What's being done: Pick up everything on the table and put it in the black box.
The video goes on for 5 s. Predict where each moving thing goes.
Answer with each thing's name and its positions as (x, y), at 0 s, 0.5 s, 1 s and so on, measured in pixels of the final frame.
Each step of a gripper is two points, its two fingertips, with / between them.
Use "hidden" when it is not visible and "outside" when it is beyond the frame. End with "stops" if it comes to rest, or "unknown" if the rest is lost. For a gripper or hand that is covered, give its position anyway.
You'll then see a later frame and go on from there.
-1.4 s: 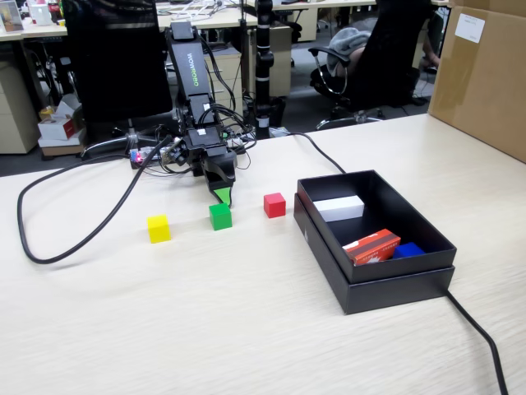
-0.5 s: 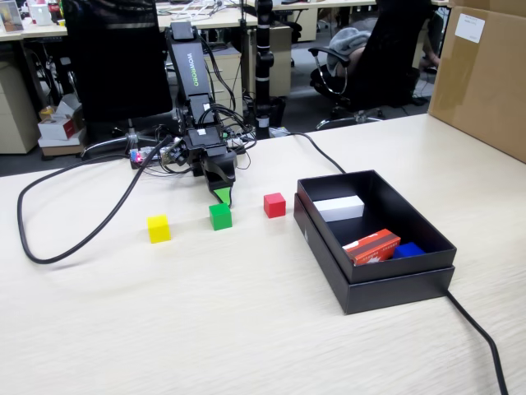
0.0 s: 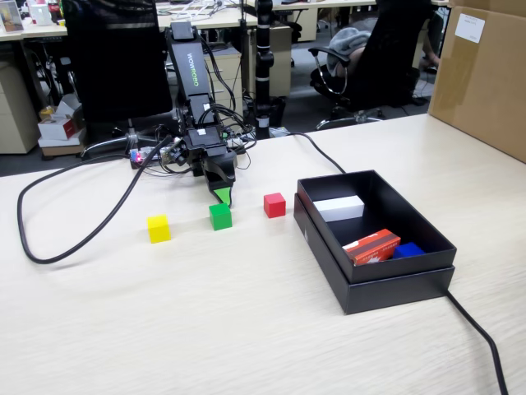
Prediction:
black robot gripper: (228, 207)/(231, 183) (228, 207)/(231, 183) (228, 207)/(231, 183) (228, 206)/(232, 182) (226, 181)/(230, 164) (215, 165)/(218, 156) (190, 164)/(189, 162) (169, 169)/(165, 176) (163, 201)/(158, 214) (160, 220)/(155, 237) (160, 225)/(155, 243)

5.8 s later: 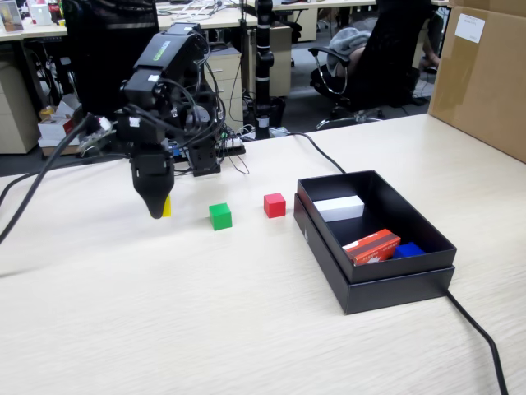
yellow cube: (159, 205) (247, 150) (304, 182) (350, 215) (352, 240) stops
black robot gripper: (160, 206)/(156, 217) (241, 154)/(248, 159) (297, 185)/(311, 192) (340, 213)/(362, 220) (334, 214)/(364, 217) (313, 182)/(341, 180) (245, 169)/(264, 165) (218, 183)/(228, 191) (216, 206)/(222, 216) (217, 214)/(223, 227) (218, 216)/(221, 231)

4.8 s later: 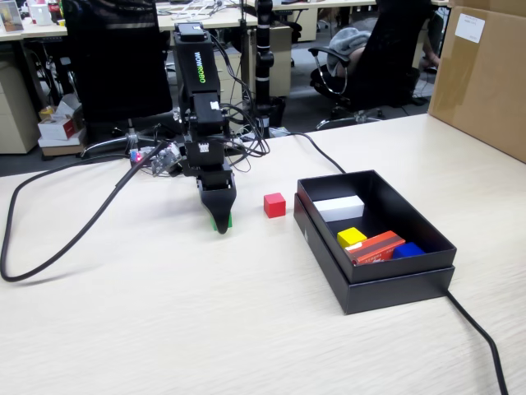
green cube: (220, 216) (219, 216) (227, 189) (287, 151) (343, 172) (341, 207) (362, 224) stops
black robot gripper: (218, 216)/(222, 232) (218, 216)/(219, 230) (223, 191)/(226, 202) (279, 158)/(292, 161) (334, 178)/(354, 181) (330, 210)/(350, 218) (331, 209)/(357, 216) (290, 170)/(314, 166) (261, 164)/(282, 164) (259, 184)/(277, 190) (267, 202)/(285, 212)

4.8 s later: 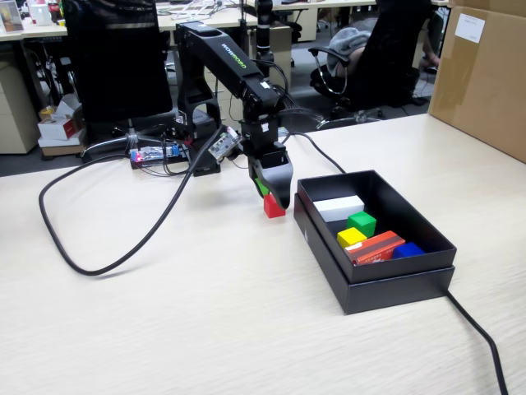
red cube: (275, 205) (275, 205) (274, 205) (276, 183) (296, 155) (330, 167) (338, 214) (339, 230) stops
black robot gripper: (266, 200)/(284, 208) (268, 206)/(286, 217) (269, 206)/(281, 217) (270, 186)/(281, 194) (290, 160)/(304, 163) (322, 172)/(343, 175) (328, 204)/(350, 211) (319, 194)/(346, 193) (289, 188)/(313, 181) (250, 197)/(265, 187) (219, 206)/(226, 190)

